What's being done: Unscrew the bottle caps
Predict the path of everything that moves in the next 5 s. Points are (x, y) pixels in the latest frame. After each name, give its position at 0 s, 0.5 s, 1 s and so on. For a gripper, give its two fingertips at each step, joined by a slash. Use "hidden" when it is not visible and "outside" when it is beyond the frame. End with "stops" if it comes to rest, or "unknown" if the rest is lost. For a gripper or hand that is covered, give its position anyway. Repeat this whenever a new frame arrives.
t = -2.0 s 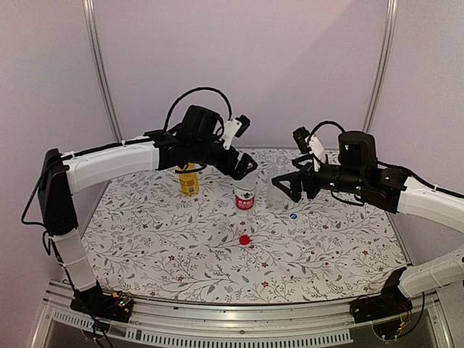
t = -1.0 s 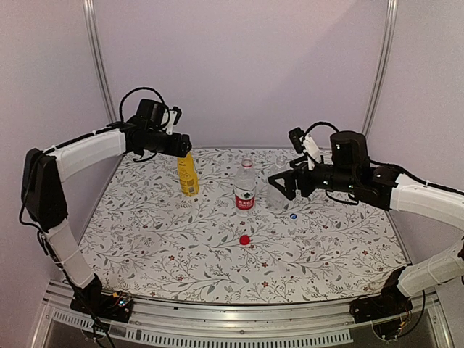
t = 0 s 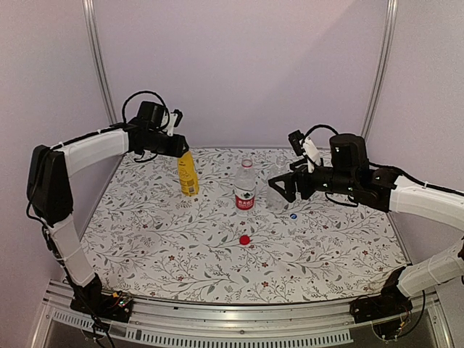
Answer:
yellow juice bottle: (187, 171) (189, 166) (193, 150) (214, 166) (228, 173) (233, 177) (237, 181) (242, 186) (243, 187) (244, 184) (248, 172)
pale yellow bottle cap: hidden hidden (173, 117) (184, 123) (198, 127) (202, 133) (204, 139) (208, 144) (211, 145) (212, 142) (215, 133)
robot's left gripper: (176, 147)/(187, 149) (178, 146)/(185, 147) (172, 120)/(178, 122) (186, 129)/(188, 132) (201, 131)/(202, 134) (205, 139)/(206, 142) (202, 140)/(204, 147) (203, 133)/(202, 141) (213, 139)/(211, 146) (215, 137)/(215, 141) (216, 130)/(220, 127)
robot's right gripper: (270, 182)/(290, 167) (270, 181)/(291, 167) (269, 163)/(287, 147) (228, 185)/(236, 160) (224, 197)/(228, 174) (224, 191)/(226, 175) (228, 197)/(230, 181) (234, 202)/(233, 186) (234, 203)/(233, 187) (233, 198)/(235, 183) (235, 180)/(245, 166)

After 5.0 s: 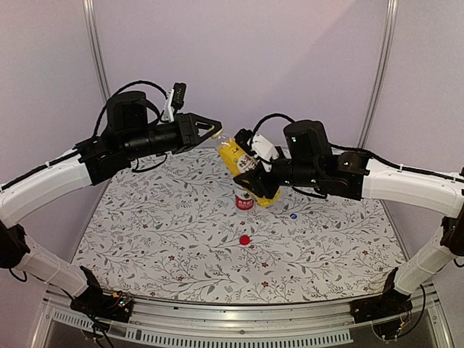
yellow juice bottle: (248, 171) (251, 166) (246, 176) (246, 183) (246, 184) (247, 175) (249, 166) (250, 169) (248, 177) stops
pale yellow bottle cap: (215, 133) (218, 128) (215, 136) (214, 139) (214, 140) (215, 132) (216, 127) (219, 131) (217, 136) (214, 143) (214, 141)
robot's left gripper: (216, 130)/(221, 127) (216, 129)/(228, 121) (210, 119)/(216, 128) (220, 130)/(214, 145) (220, 134)/(216, 143) (218, 122)/(219, 126) (218, 123)/(223, 120) (208, 125)/(224, 121) (219, 125)/(218, 139) (223, 133)/(220, 142) (221, 125)/(222, 129)
robot's right gripper: (236, 179)/(246, 165) (239, 174)/(251, 159) (237, 190)/(243, 172) (237, 199)/(237, 181) (236, 201)/(236, 183) (233, 183)/(239, 167) (239, 168)/(250, 155) (241, 177)/(251, 163) (238, 191)/(241, 175) (236, 198)/(238, 181) (235, 186)/(241, 171)

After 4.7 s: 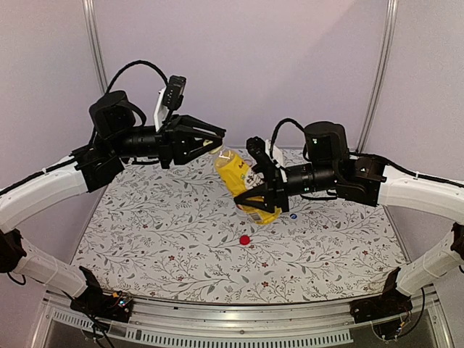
yellow juice bottle: (246, 185) (247, 176) (251, 168) (250, 168) (249, 173) (247, 179) (246, 182) (246, 180) (246, 169) (252, 163) (256, 161)
pale yellow bottle cap: (213, 145) (214, 138) (218, 131) (220, 130) (220, 131) (217, 136) (216, 139) (216, 137) (216, 128) (221, 125) (225, 124)
robot's left gripper: (223, 134)/(221, 140) (218, 123)/(221, 123) (217, 127)/(223, 122) (210, 127)/(224, 118) (208, 116)/(213, 128) (218, 126)/(215, 143) (221, 131)/(218, 143) (221, 132)/(220, 139) (218, 121)/(221, 121) (216, 124)/(223, 120) (216, 124)/(225, 118)
robot's right gripper: (236, 198)/(238, 182) (235, 180)/(243, 166) (240, 174)/(250, 160) (239, 175)/(249, 162) (239, 184)/(244, 170) (237, 196)/(238, 181) (237, 197)/(237, 182) (237, 196)/(238, 180) (237, 176)/(244, 163) (242, 169)/(253, 156) (246, 167)/(257, 154)

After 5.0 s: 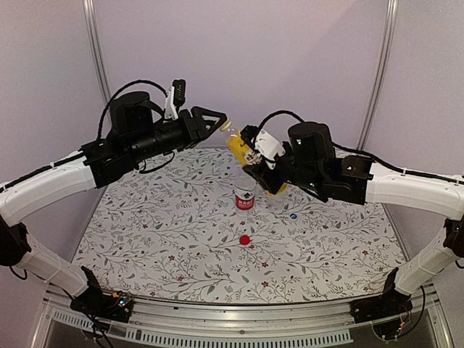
yellow juice bottle: (256, 162) (252, 168) (248, 174) (248, 176) (248, 177) (247, 173) (252, 167) (258, 164) (264, 157) stops
pale yellow bottle cap: (225, 124) (222, 128) (218, 132) (217, 134) (217, 135) (218, 131) (207, 120) (189, 147) (197, 205) (213, 238) hidden
robot's left gripper: (216, 124)/(225, 117) (210, 118)/(224, 112) (218, 120)/(220, 135) (221, 128)/(219, 142) (219, 126)/(217, 137) (219, 127)/(219, 133) (212, 117)/(215, 117) (186, 132)/(192, 131) (198, 209)/(204, 212) (216, 237)/(222, 241) (221, 243)/(227, 248)
robot's right gripper: (246, 167)/(257, 154) (242, 173)/(252, 160) (238, 187)/(243, 171) (237, 191)/(240, 174) (237, 191)/(240, 175) (237, 190)/(241, 174) (242, 176)/(250, 163) (249, 179)/(258, 166) (257, 165)/(266, 153) (256, 166)/(265, 154) (257, 171)/(266, 160)

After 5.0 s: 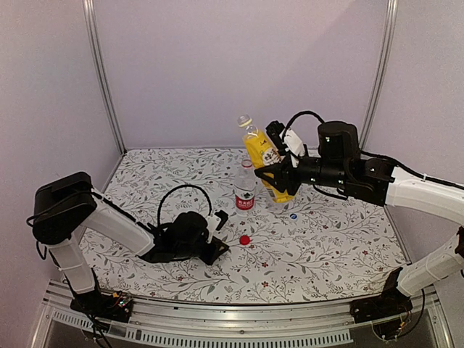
yellow juice bottle: (267, 160) (267, 161) (265, 164) (247, 189) (243, 191) (239, 188) (235, 185) (208, 177) (201, 184) (203, 190) (204, 191)
robot's left gripper: (221, 243)/(227, 248) (214, 239)/(228, 249) (204, 198)/(226, 216) (196, 136)/(214, 150) (210, 145)/(222, 152) (216, 150)/(222, 154) (214, 145)/(220, 149) (193, 141)/(202, 144) (194, 155)/(203, 158) (198, 161)/(207, 164) (196, 164)/(209, 168)
robot's right gripper: (257, 171)/(266, 160) (257, 172)/(266, 160) (255, 175)/(263, 163) (237, 203)/(241, 189) (232, 204)/(235, 190) (232, 204)/(235, 190) (230, 211)/(236, 182) (239, 203)/(250, 173) (248, 190)/(265, 165) (251, 188)/(270, 165) (252, 189)/(271, 166)

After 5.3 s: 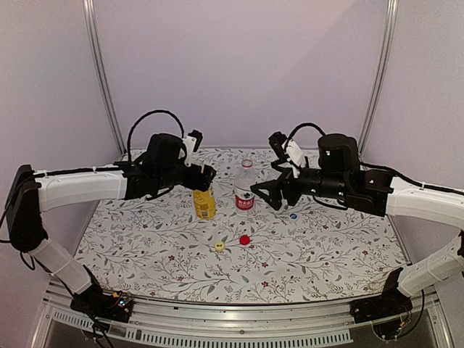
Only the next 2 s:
robot's left gripper: (188, 164)/(214, 173) (165, 138)/(192, 143) (142, 130)/(170, 133) (131, 133)/(160, 137) (129, 129)/(158, 133)
robot's right gripper: (252, 187)/(272, 165) (279, 160)/(306, 152) (314, 133)/(343, 132) (324, 134)/(353, 133) (327, 131)/(356, 130)

